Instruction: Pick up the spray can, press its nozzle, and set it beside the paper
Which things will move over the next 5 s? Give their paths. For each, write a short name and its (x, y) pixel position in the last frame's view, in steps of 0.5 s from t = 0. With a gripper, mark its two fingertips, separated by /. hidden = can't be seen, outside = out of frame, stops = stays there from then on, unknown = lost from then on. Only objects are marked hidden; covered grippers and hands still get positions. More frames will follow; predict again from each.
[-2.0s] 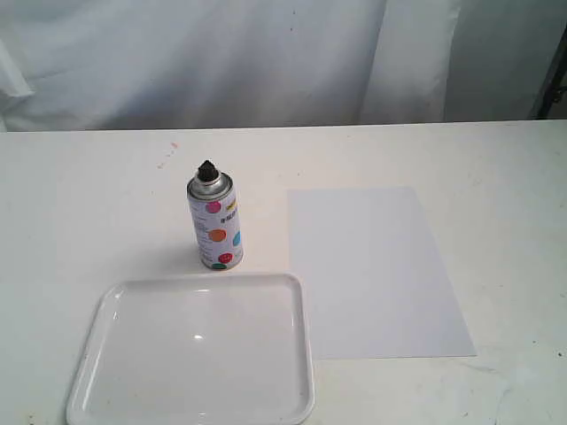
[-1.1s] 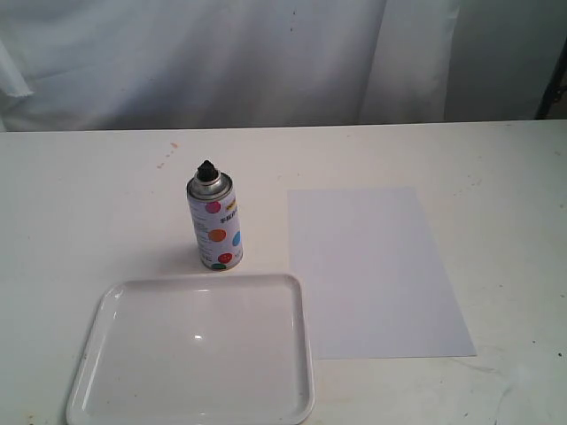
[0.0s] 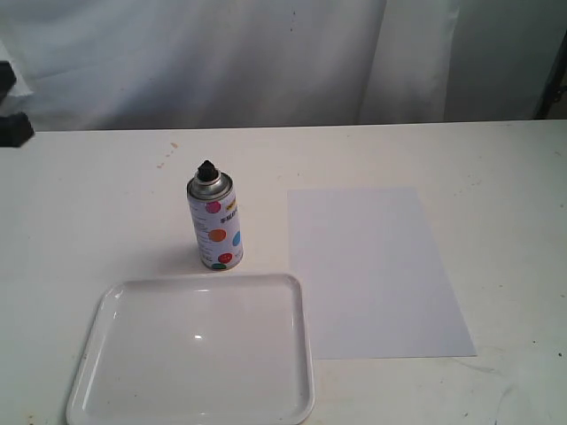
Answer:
robot's left gripper: (15, 78)/(15, 78) (68, 157)/(68, 157) (104, 209)/(104, 209) (125, 220)/(137, 226) (126, 214)/(163, 240) (165, 220)/(198, 245) (188, 218)/(219, 242) (197, 209)/(226, 229) (214, 213)/(238, 235) (219, 202)/(241, 226) (243, 207)/(267, 232)

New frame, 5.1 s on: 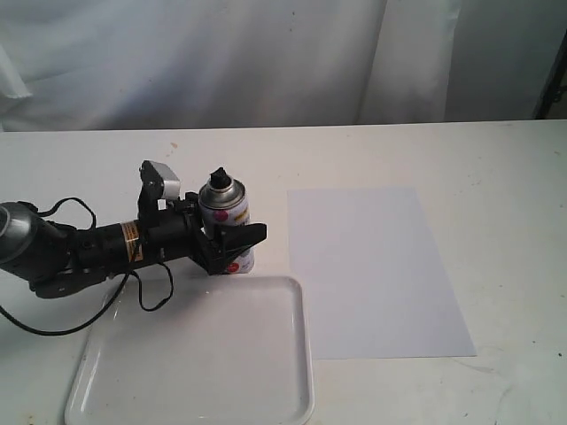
spray can with colorful dots: (227, 225) (210, 186) (251, 166) (276, 188) (264, 181) (257, 174) (268, 182) (287, 197) (294, 205) (303, 194) (303, 208)
robot's left gripper: (241, 206)/(265, 230) (221, 168)/(246, 189) (263, 156)/(291, 183) (283, 176)/(312, 206) (273, 171)/(303, 199) (236, 152)/(265, 185) (284, 168)/(302, 211) (282, 166)/(298, 210) (285, 172)/(298, 217) (292, 162)/(304, 205) (291, 182)/(299, 226)
robot's right gripper: outside outside outside outside outside outside outside (531, 204)/(531, 204) (428, 210)/(428, 210) (380, 206)/(380, 206) (365, 211)/(365, 211)

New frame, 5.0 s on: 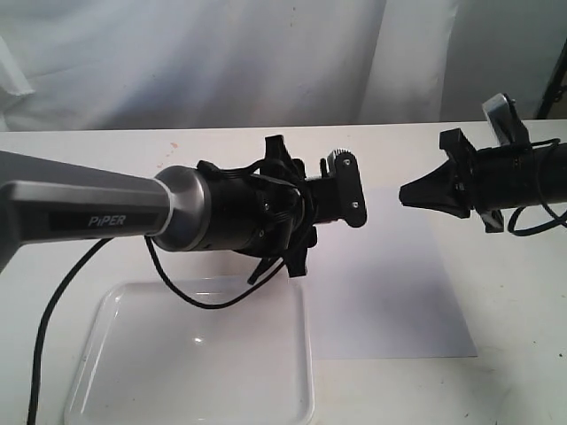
spray can with colorful dots: (303, 208) (304, 221) (306, 221) (308, 223) (309, 224) (310, 225) (310, 225) (278, 192) (238, 153) (218, 127) (206, 122)
robot's left gripper: (291, 182)/(299, 226) (292, 196)/(300, 239) (303, 200)/(310, 243) (303, 201)/(310, 244) (301, 201)/(308, 244) (300, 201)/(307, 244) (300, 201)/(307, 244) (272, 176)/(291, 216) (227, 113)/(264, 144) (225, 112)/(266, 137) (212, 109)/(257, 133)
robot's right gripper: (365, 211)/(365, 211) (360, 219)/(360, 219) (339, 218)/(339, 218) (330, 225)/(330, 225) (330, 228)/(330, 228) (328, 230)/(328, 230) (327, 230)/(327, 230) (373, 201)/(373, 201) (443, 135)/(443, 135) outside outside

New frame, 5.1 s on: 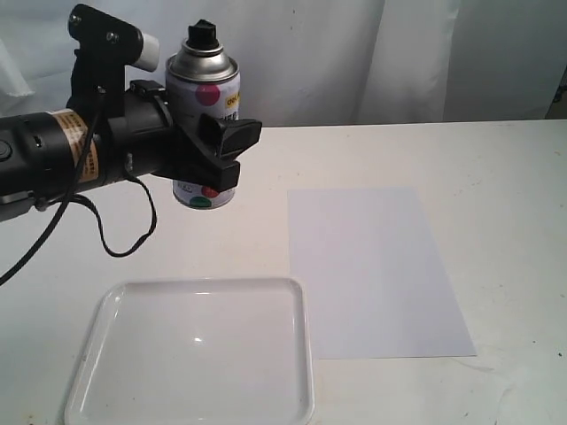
spray can with colorful dots: (204, 121) (214, 113) (190, 178) (186, 237) (206, 271) (196, 253) (206, 270) (224, 281) (237, 284) stops
robot's left gripper: (214, 109)/(259, 132) (227, 102)/(272, 124) (225, 177)/(264, 204) (203, 210)/(235, 237) (237, 252)/(259, 285) (214, 226)/(235, 261) (241, 251)/(244, 292) (251, 262)/(252, 304) (267, 260)/(269, 302) (265, 228)/(278, 285) (264, 227)/(279, 278)

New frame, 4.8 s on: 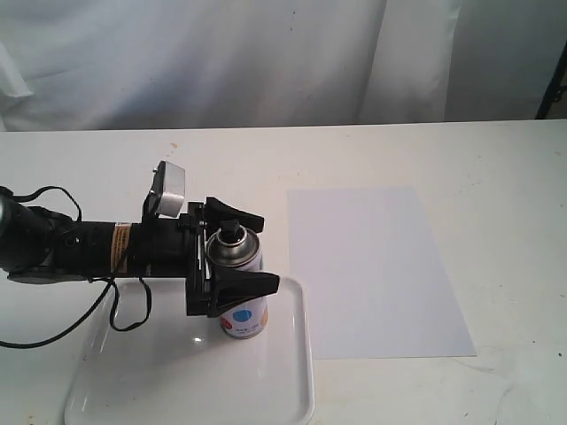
robot's left gripper: (264, 225)/(278, 281) (242, 169)/(260, 223) (226, 114)/(226, 115) (212, 118)/(212, 118) (136, 176)/(136, 176) (102, 166)/(102, 166) outside outside outside outside outside

